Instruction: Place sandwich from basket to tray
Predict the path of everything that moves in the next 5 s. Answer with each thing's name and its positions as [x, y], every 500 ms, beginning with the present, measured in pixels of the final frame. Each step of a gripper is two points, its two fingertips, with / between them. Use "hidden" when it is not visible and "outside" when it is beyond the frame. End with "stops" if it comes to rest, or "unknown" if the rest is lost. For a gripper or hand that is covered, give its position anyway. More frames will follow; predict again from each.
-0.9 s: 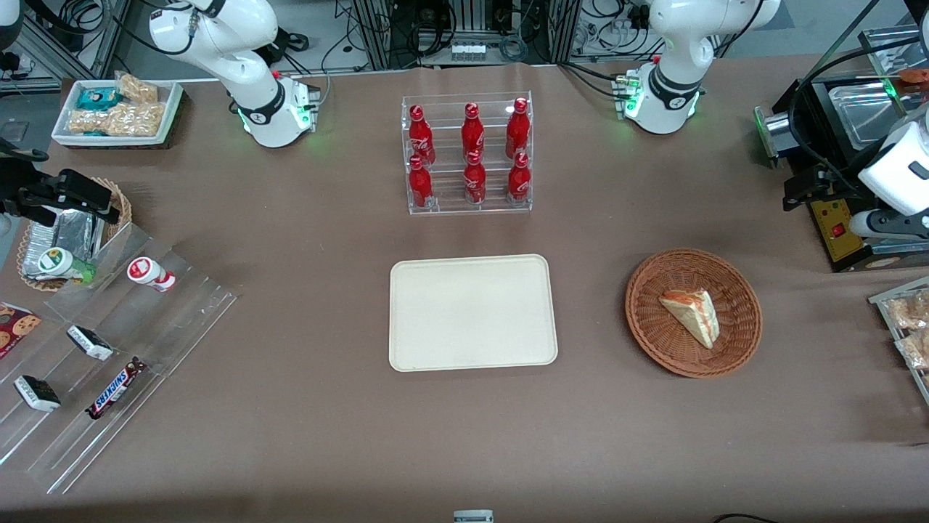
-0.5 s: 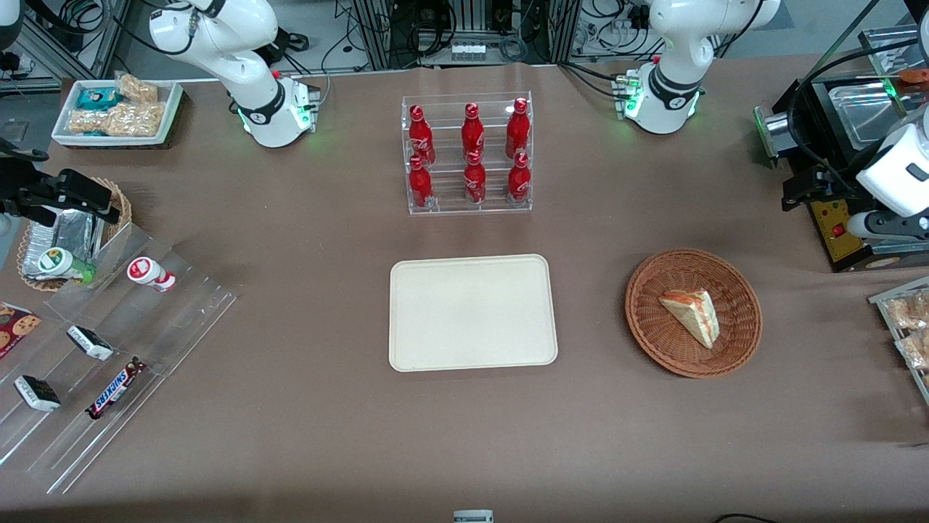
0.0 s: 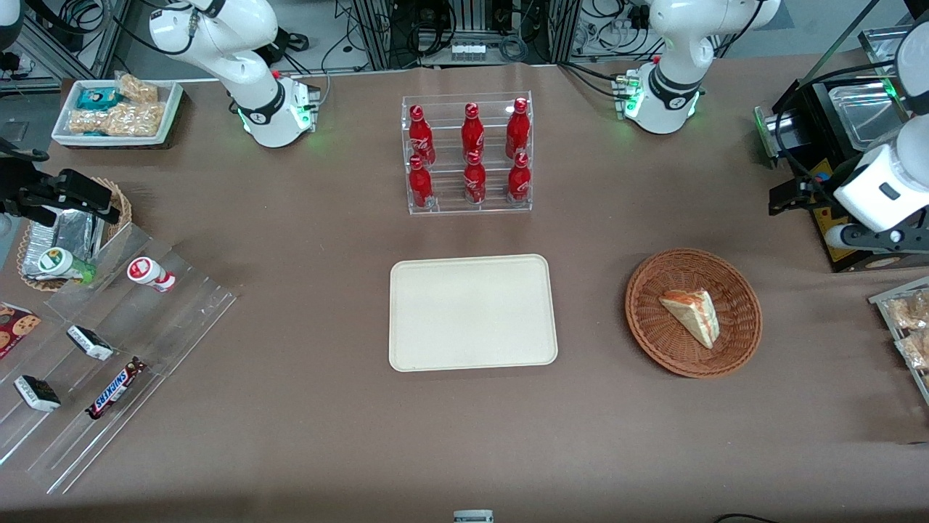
triangular sandwich: [694, 315] [694, 315] [694, 315] [694, 315] [695, 317] [699, 321] [696, 329] [614, 330] [528, 324] [487, 317] [472, 310]
gripper: [773, 210]/[831, 213] [741, 238]/[791, 241] [711, 270]/[754, 265] [700, 302]/[729, 276] [684, 317]/[707, 286] [682, 315]/[699, 293] [703, 324]/[710, 315] [608, 314]/[613, 310] [522, 306]/[528, 304] [481, 297]/[487, 296] [472, 292]/[479, 291]

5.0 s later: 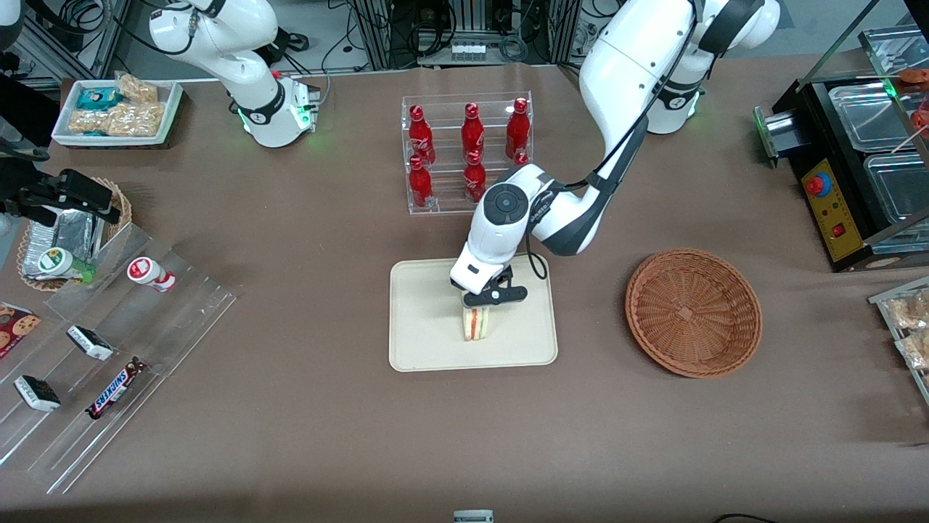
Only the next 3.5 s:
gripper: [472, 292]/[479, 291] [453, 297]/[486, 293] [501, 289]/[546, 278] [576, 304]/[622, 291] [670, 282]/[720, 272] [744, 250]/[796, 238] [771, 218]/[826, 210] [777, 224]/[834, 220]

